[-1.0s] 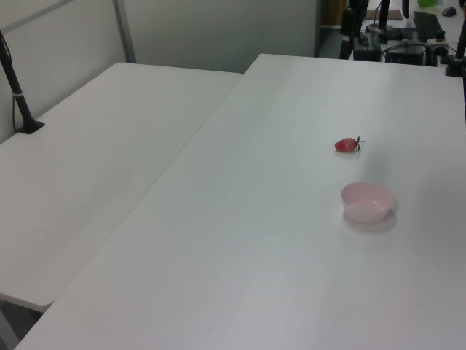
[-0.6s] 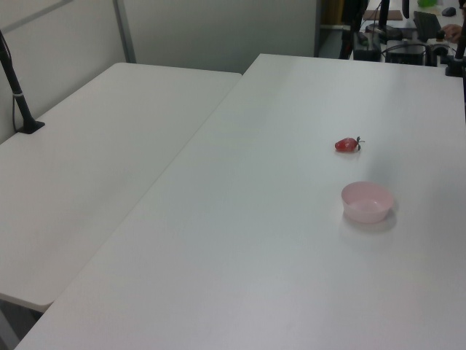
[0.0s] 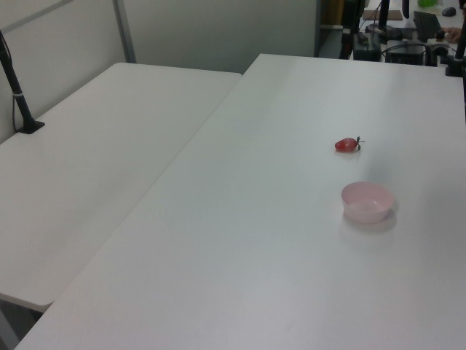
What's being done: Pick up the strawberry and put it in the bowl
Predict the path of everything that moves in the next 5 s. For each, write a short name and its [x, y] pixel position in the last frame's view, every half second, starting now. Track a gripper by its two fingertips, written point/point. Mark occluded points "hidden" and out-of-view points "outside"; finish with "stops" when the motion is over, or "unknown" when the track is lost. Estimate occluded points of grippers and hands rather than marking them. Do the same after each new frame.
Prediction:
red strawberry: [348, 145] [348, 145] [348, 145] [348, 145] [348, 145] [348, 145] [348, 145] [347, 143] [344, 127] [345, 120] [366, 169]
gripper: [353, 34]/[346, 44] [351, 41]/[345, 51] [347, 54]/[342, 64] [342, 55]/[336, 66] [346, 82]/[344, 97] [348, 117]/[352, 133] [345, 140]/[349, 153] [345, 144]/[348, 152] [339, 115]/[341, 124] [342, 120]/[345, 128] [361, 168]/[368, 177]

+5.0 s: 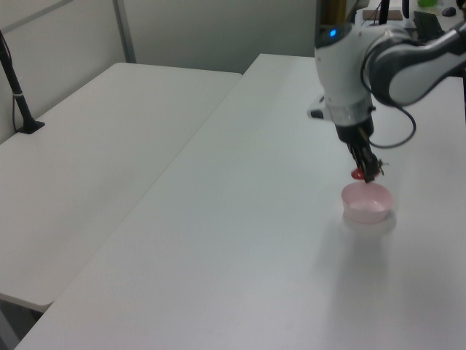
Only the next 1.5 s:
red strawberry: [367, 172] [369, 203] [366, 204] [371, 207]
gripper: [363, 170]/[369, 180] [364, 181]/[372, 200] [346, 140]/[347, 163] [348, 55]/[336, 71]

